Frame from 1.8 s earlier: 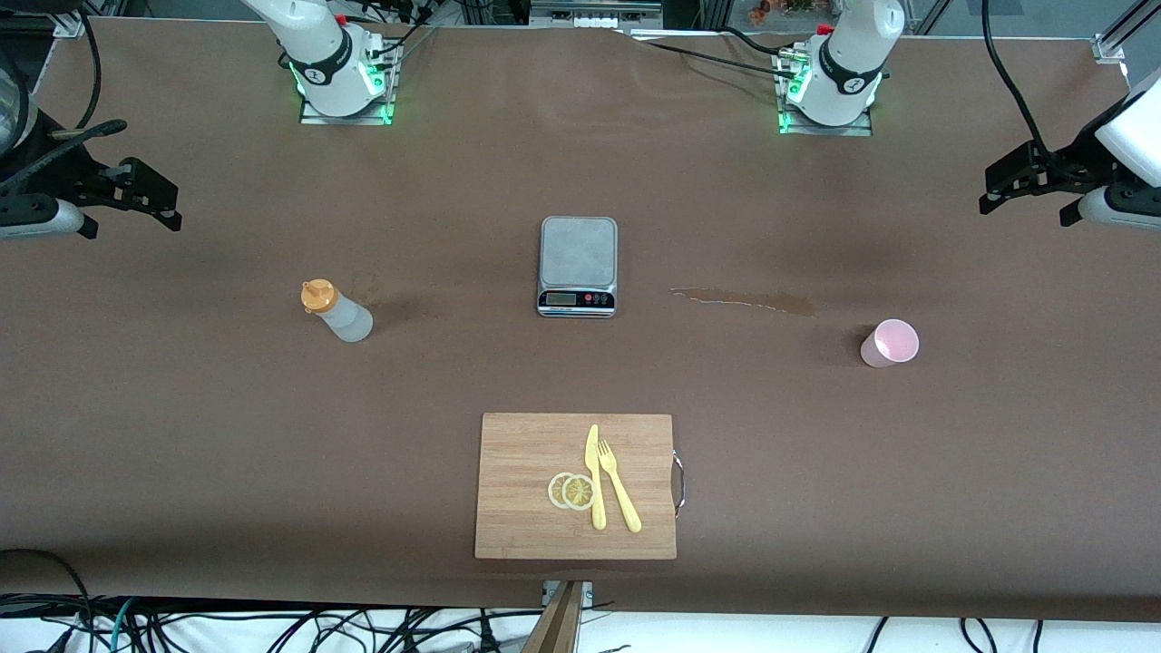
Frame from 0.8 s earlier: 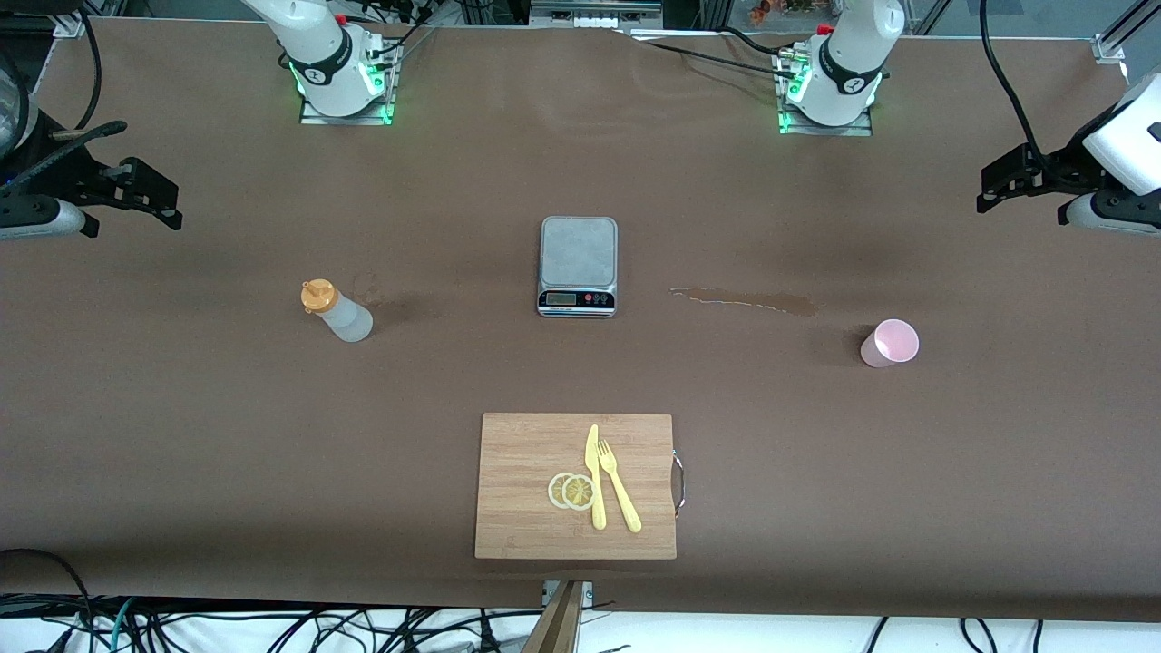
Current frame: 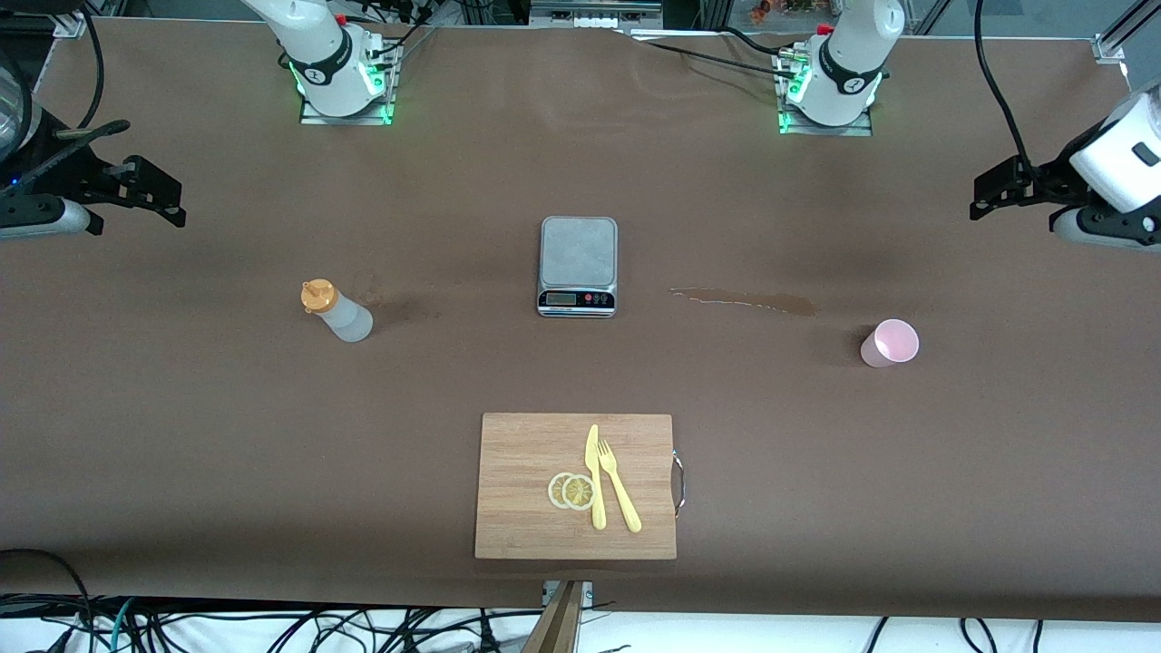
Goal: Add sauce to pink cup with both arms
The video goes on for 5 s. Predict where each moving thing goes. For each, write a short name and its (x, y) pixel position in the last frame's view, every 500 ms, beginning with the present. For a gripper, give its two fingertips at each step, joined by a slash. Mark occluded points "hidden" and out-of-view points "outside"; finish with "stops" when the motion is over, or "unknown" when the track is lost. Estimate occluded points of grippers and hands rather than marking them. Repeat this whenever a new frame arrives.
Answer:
pink cup: (889, 343) (889, 343) (889, 343) (889, 343) (889, 343) (887, 344) (862, 341) (719, 291) (609, 256) (570, 245) (570, 245)
robot's left gripper: (976, 212)/(1049, 222) (967, 259)/(1037, 267) (934, 319)/(993, 324) (907, 341)/(960, 347) (891, 342)/(930, 347) (908, 348)/(911, 348) (888, 346)/(890, 346) (746, 301)/(748, 301) (603, 242)/(605, 242) (589, 246)/(591, 245) (586, 241)/(590, 240)

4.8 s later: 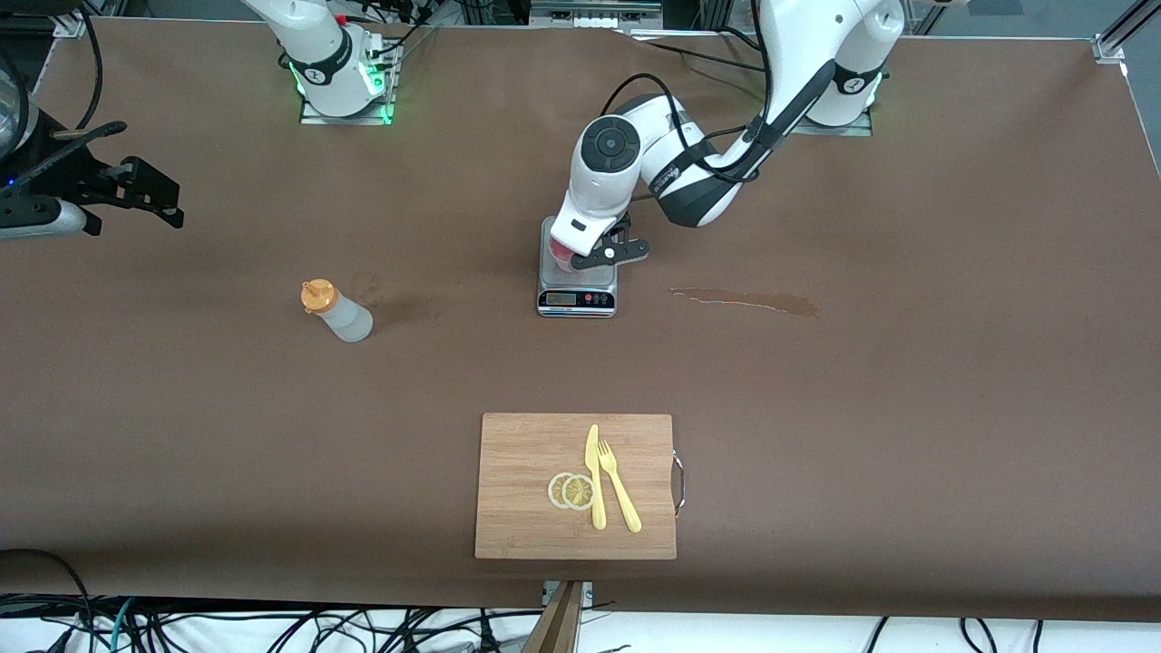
robot's left gripper: (587, 241)/(588, 241) (578, 245)/(599, 241) (576, 233)/(628, 220) (649, 251)/(710, 237) (748, 279)/(816, 274) (890, 264)/(960, 272) (942, 223)/(1016, 231) (932, 232)/(1004, 242) stops
robot's right gripper: (101, 229)/(177, 222) (101, 229)/(177, 222) (98, 229)/(174, 223) (94, 229)/(170, 223) (95, 229)/(171, 223) (86, 228)/(162, 223) (140, 239)/(206, 212) (138, 249)/(179, 196) (203, 285)/(217, 230) (264, 312)/(267, 261) (296, 328)/(298, 279)

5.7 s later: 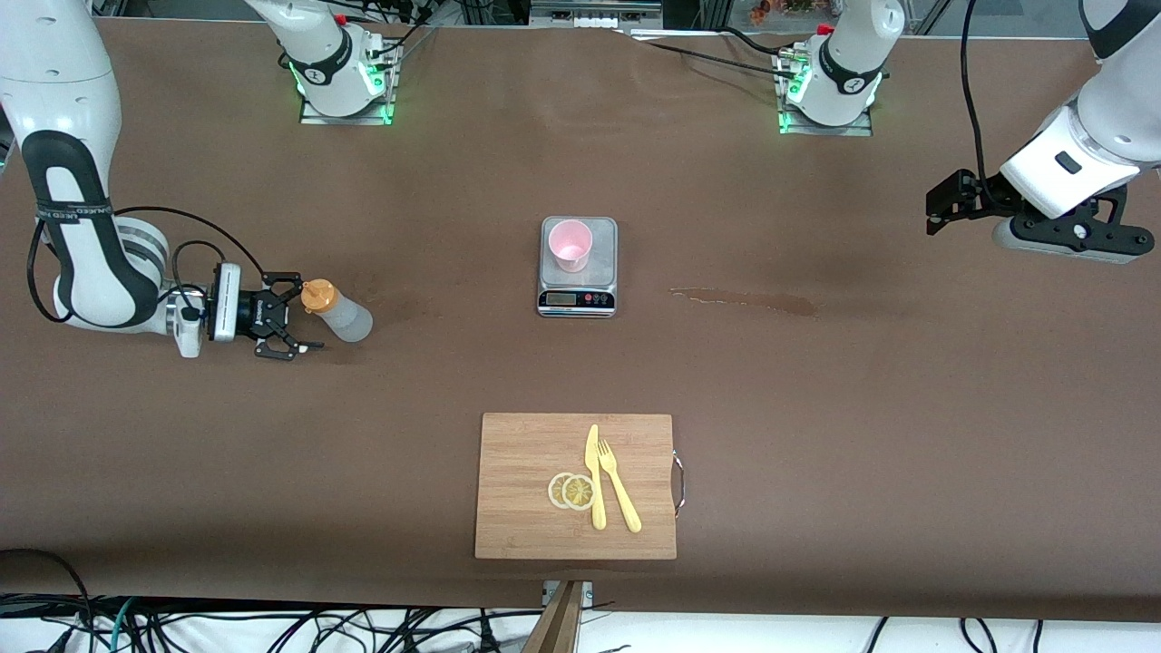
sauce bottle with orange cap: (337, 310) (342, 316) (346, 325) (345, 335) (340, 320) (372, 296) (398, 277) (424, 257) (447, 243) (466, 237) (479, 231)
robot's right gripper: (323, 343)/(326, 295) (337, 346)/(340, 300) (350, 338)/(351, 311) (350, 349)/(352, 330) (334, 330)/(335, 310) (362, 308)/(364, 287) (403, 281)/(406, 260) (431, 260)/(433, 240) (446, 255)/(448, 235) (457, 247)/(458, 227) (471, 238)/(472, 218)

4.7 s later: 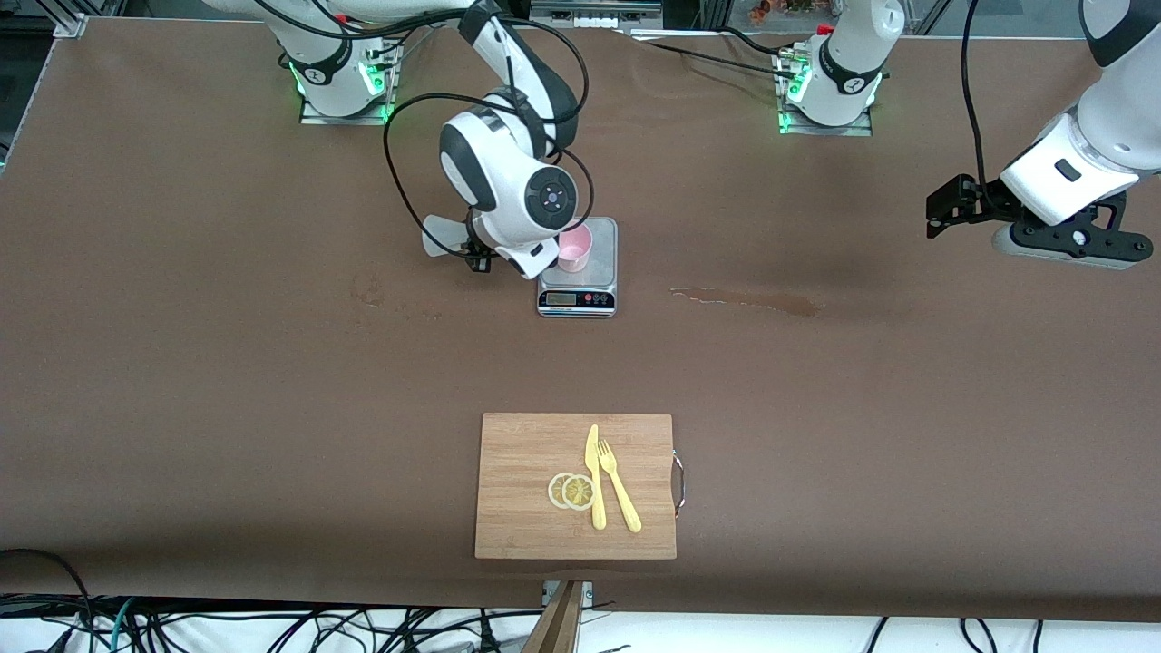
sauce bottle with orange cap: (475, 236) (481, 228) (485, 226) (486, 229) (488, 232) (488, 226) (488, 222) (495, 220) (495, 226) (493, 233) (480, 245)

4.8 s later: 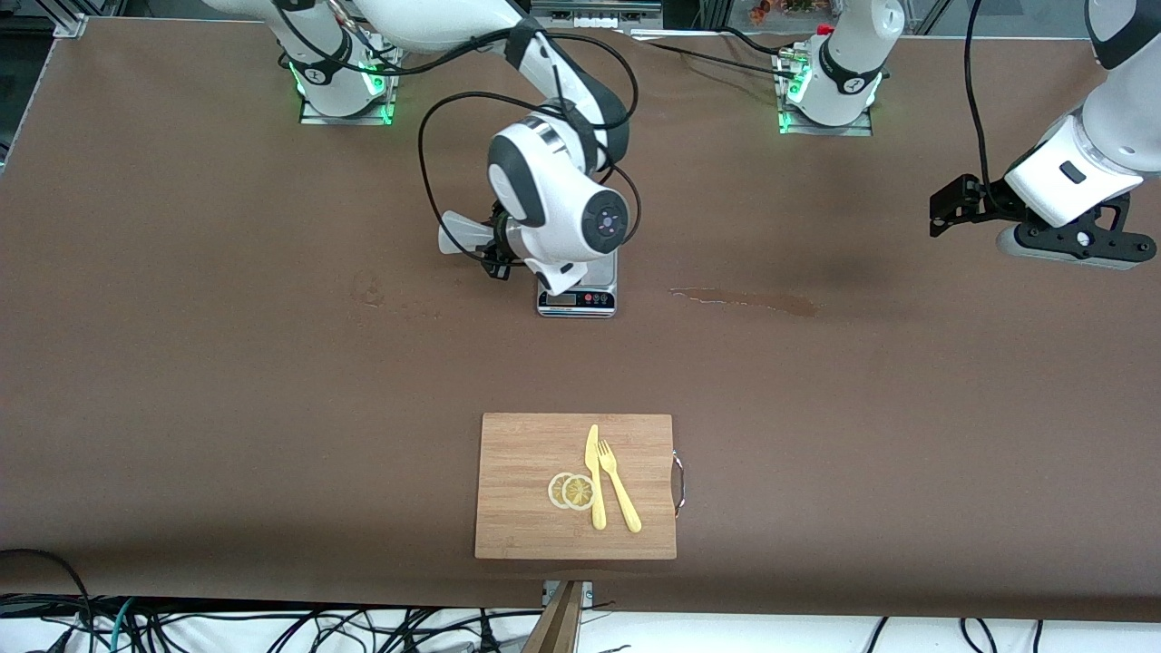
sauce bottle with orange cap: (492, 238) (466, 253) (423, 269) (343, 279) (286, 287) (311, 287) (326, 292) stops
robot's left gripper: (935, 230)/(1007, 239) (921, 216)/(991, 227) (844, 195)/(907, 213) (781, 203)/(843, 221) (759, 217)/(819, 232) (837, 215)/(905, 228) (855, 210)/(924, 221) (900, 211)/(970, 220) (949, 189)/(1024, 199) (967, 200)/(1040, 207) (961, 190)/(1034, 198)
robot's right gripper: (480, 248)/(484, 228) (458, 259)/(464, 238) (405, 273)/(409, 250) (314, 300)/(315, 276) (289, 297)/(289, 276) (317, 298)/(316, 280) (333, 302)/(332, 284) (324, 319)/(323, 279) (261, 317)/(256, 269) (149, 274)/(154, 217) (76, 229)/(120, 174)

